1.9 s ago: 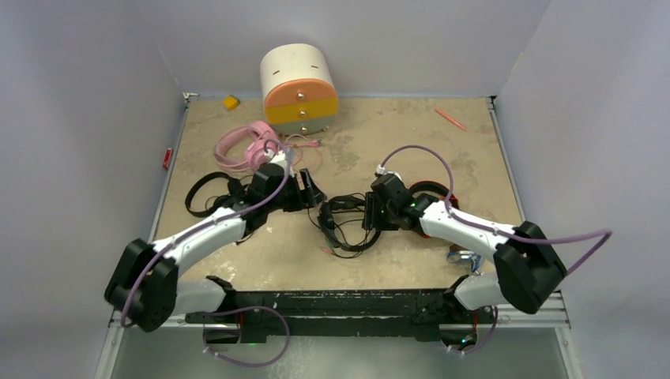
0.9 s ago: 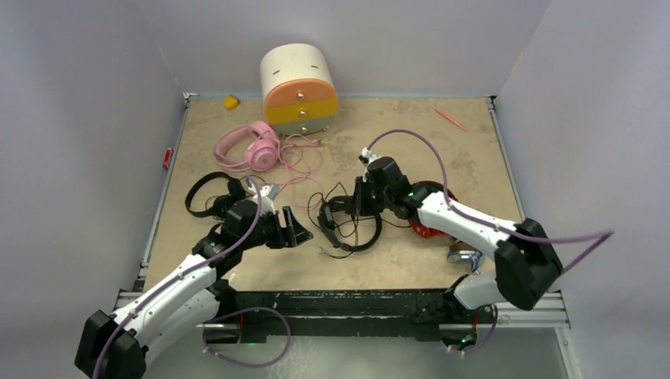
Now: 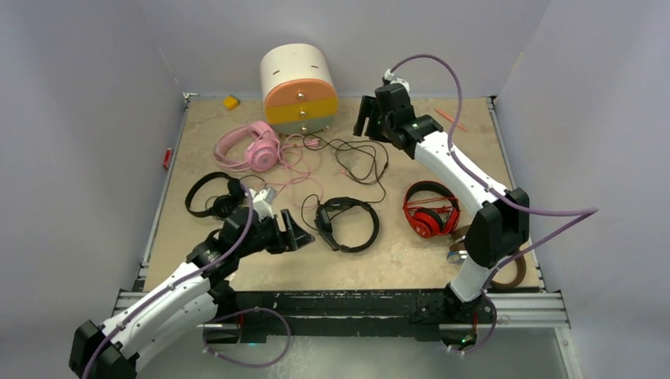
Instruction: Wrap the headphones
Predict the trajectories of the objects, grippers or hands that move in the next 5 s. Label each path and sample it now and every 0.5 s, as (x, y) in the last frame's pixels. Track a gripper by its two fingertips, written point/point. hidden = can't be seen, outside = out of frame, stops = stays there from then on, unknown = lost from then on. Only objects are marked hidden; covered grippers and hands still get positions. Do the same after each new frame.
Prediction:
robot's left gripper: (297, 241)/(313, 238) (314, 247)/(330, 245) (321, 237)/(329, 235) (315, 209)/(329, 208) (302, 196)/(327, 196) (306, 253)/(323, 248) (321, 248)/(326, 246) (316, 228)/(319, 227) (307, 217)/(315, 215) (300, 233)/(318, 228) (305, 237)/(323, 232)
robot's right gripper: (355, 129)/(378, 133) (371, 195)/(389, 192) (363, 218)/(376, 215) (333, 264)/(346, 258) (324, 268)/(342, 259) (353, 212)/(377, 208) (348, 194)/(364, 191) (359, 208)/(369, 206) (355, 224)/(368, 222) (354, 211)/(375, 209) (354, 216)/(371, 213)

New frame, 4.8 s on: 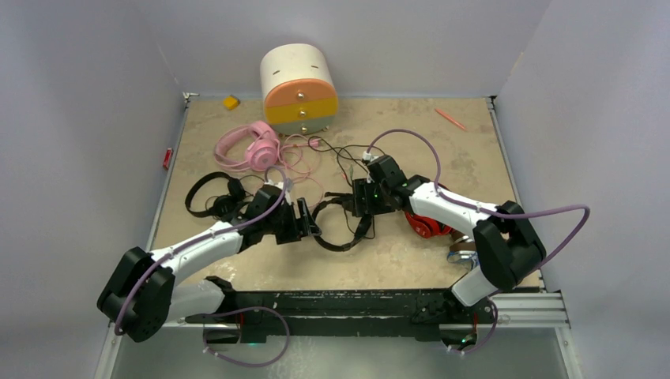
black wired headset with microphone: (342, 217) (344, 227) (342, 224) (329, 211) (332, 214) (332, 214) (329, 211) (325, 208) (320, 205) (315, 200) (310, 192)
robot's left gripper: (302, 237)/(320, 232) (311, 241)/(328, 236) (303, 239)/(318, 229) (305, 246)/(321, 235) (304, 238)/(313, 232) (301, 235)/(308, 230) (301, 234)/(302, 233) (295, 221)/(297, 221) (282, 215)/(284, 215) (286, 213)/(288, 213) (288, 207)/(290, 206)
robot's right gripper: (354, 213)/(372, 210) (356, 218)/(368, 217) (359, 217)/(365, 219) (350, 209)/(357, 212) (353, 214)/(359, 217) (353, 214)/(359, 217) (340, 212)/(361, 218) (336, 220)/(358, 214) (333, 240)/(347, 223) (322, 246)/(333, 229) (324, 230)/(324, 230)

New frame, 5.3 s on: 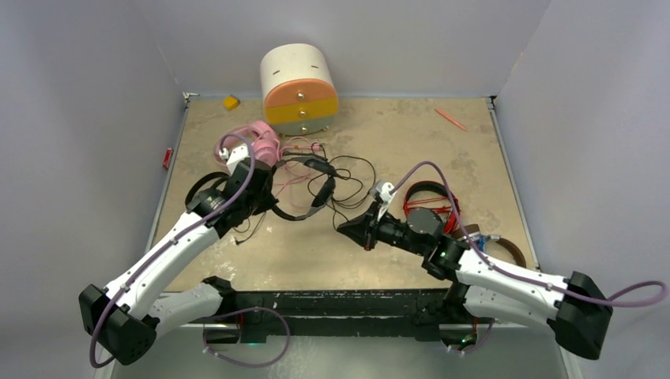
black wired headset with microphone: (307, 187) (303, 193) (298, 199) (298, 194) (306, 198) (322, 206) (337, 215) (340, 226) (342, 235) (346, 234) (346, 230)
robot's left gripper: (271, 198)/(273, 197) (267, 208)/(269, 207) (258, 208)/(260, 207) (237, 205)/(239, 204) (285, 202)/(286, 201) (310, 192)/(312, 192) (315, 213)/(316, 213) (319, 244)/(321, 245) (312, 227)/(314, 227) (318, 225)/(320, 226) (318, 221)/(319, 222)
robot's right gripper: (337, 228)/(337, 228) (357, 199)/(357, 199) (383, 212)/(383, 212) (396, 214)/(396, 214) (371, 216)/(371, 216) (360, 222)/(360, 222) (352, 184)/(352, 184) (351, 159)/(351, 159) (350, 163)/(350, 163) (339, 165)/(339, 165) (350, 175)/(350, 175)

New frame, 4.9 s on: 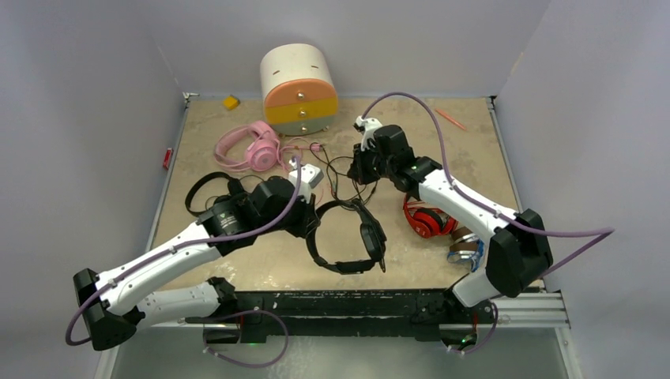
black wired headset with microphone: (347, 232) (345, 215) (347, 203) (340, 177) (320, 147) (308, 160) (308, 189) (312, 209) (307, 192) (308, 163) (312, 136)
robot's left gripper: (319, 222)/(320, 223) (312, 207)/(314, 208) (318, 202)/(320, 202) (316, 178)/(318, 178) (278, 147)/(280, 146) (269, 157)/(272, 156) (271, 188)/(273, 188) (279, 205)/(281, 205) (269, 195)/(271, 195) (265, 142)/(268, 142) (275, 138)/(277, 137)
robot's right gripper: (350, 173)/(350, 173) (346, 192)/(347, 191) (336, 203)/(339, 201) (321, 218)/(322, 217) (313, 239)/(313, 239) (301, 235)/(301, 235) (328, 200)/(328, 200) (342, 176)/(345, 174) (351, 195)/(360, 190) (354, 213)/(376, 206) (335, 199)/(355, 187)

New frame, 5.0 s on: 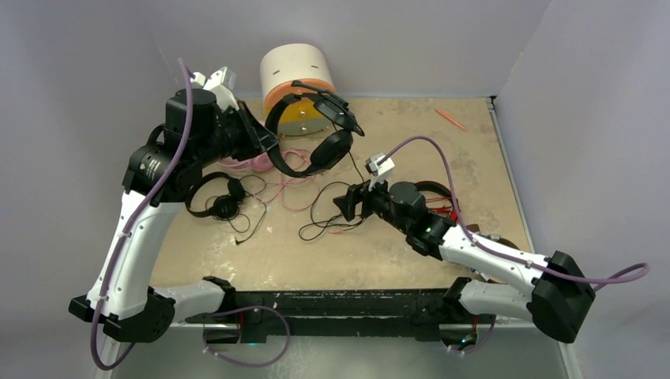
black wired headset with microphone: (312, 135) (316, 134) (319, 133) (321, 135) (313, 139) (296, 156) (292, 177) (300, 194) (311, 204) (301, 196) (312, 212)
robot's left gripper: (276, 138)/(278, 138) (283, 139)/(285, 139) (286, 139)/(288, 138) (294, 147)/(295, 146) (286, 155)/(288, 154) (260, 172)/(261, 171) (258, 181)/(260, 181) (273, 190)/(275, 190) (280, 198)/(282, 199) (256, 189)/(258, 189) (282, 204)/(284, 204)
robot's right gripper: (335, 198)/(355, 186) (346, 176)/(371, 167) (345, 175)/(369, 165) (330, 181)/(331, 180) (301, 227)/(301, 227) (301, 221)/(301, 221) (316, 186)/(316, 186) (319, 177)/(321, 175) (340, 157)/(343, 155) stops

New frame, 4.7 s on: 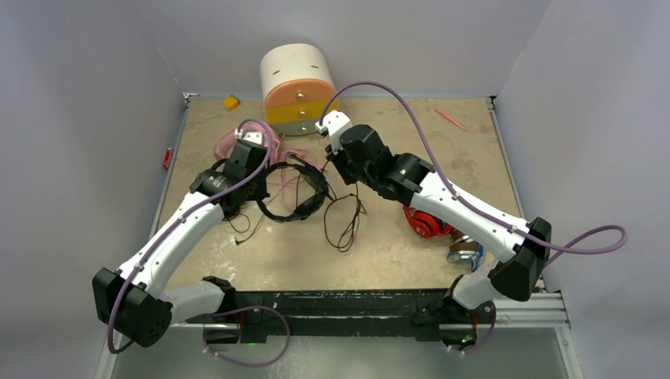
black wired headset with microphone: (296, 192) (323, 226) (325, 226) (330, 200) (335, 173) (337, 162) (333, 154) (312, 127) (288, 112) (279, 122) (286, 150)
robot's left gripper: (259, 190)/(262, 190) (296, 218)/(298, 218) (299, 220)/(301, 220) (302, 188)/(304, 188) (308, 162)/(310, 162) (305, 151)/(307, 151) (305, 150)/(307, 150) (279, 128)/(281, 127) (241, 107)/(243, 106) (244, 131)/(246, 130) (252, 156)/(254, 155)
robot's right gripper: (339, 164)/(342, 161) (332, 155)/(335, 153) (340, 162)/(343, 160) (352, 180)/(361, 175) (324, 208)/(335, 195) (327, 206)/(340, 194) (318, 188)/(324, 183) (336, 218)/(336, 218) (334, 251)/(334, 251) (361, 225)/(361, 225) (368, 215)/(368, 215)

